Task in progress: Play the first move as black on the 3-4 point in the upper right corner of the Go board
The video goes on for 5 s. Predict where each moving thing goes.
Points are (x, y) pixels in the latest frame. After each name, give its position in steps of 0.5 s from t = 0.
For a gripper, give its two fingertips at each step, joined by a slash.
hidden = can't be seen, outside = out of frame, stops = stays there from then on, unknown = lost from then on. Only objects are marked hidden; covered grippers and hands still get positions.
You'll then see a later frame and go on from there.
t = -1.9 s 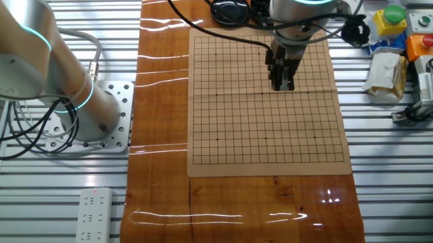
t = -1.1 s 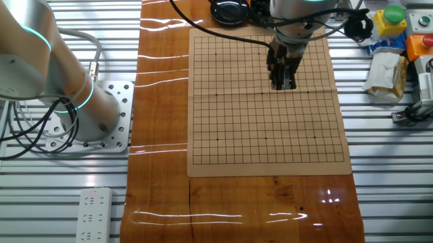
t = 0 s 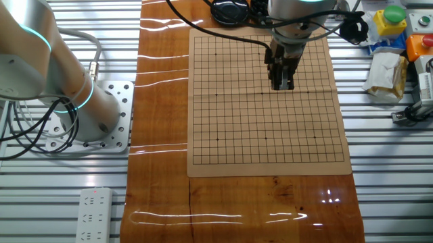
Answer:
black robot gripper: (283, 89)/(279, 79) (284, 90)/(279, 79) (284, 80)/(278, 70) (281, 57)/(276, 47) (279, 34)/(275, 23) outside outside outside outside outside (270, 6)/(269, 1)

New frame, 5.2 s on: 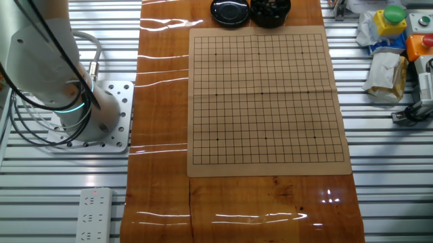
black robot gripper: (270, 6)/(269, 1) (269, 10)/(269, 3) (269, 13)/(268, 5) stops

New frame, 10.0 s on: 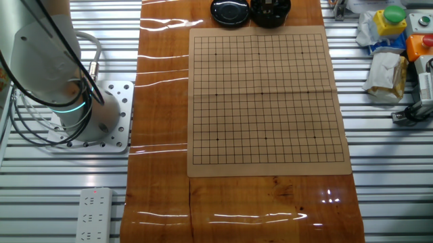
black robot gripper: (267, 14)/(267, 9) (267, 11)/(267, 7) (267, 9)/(267, 5) (267, 6)/(267, 2) (267, 3)/(267, 1) (267, 3)/(267, 0) outside outside outside outside outside

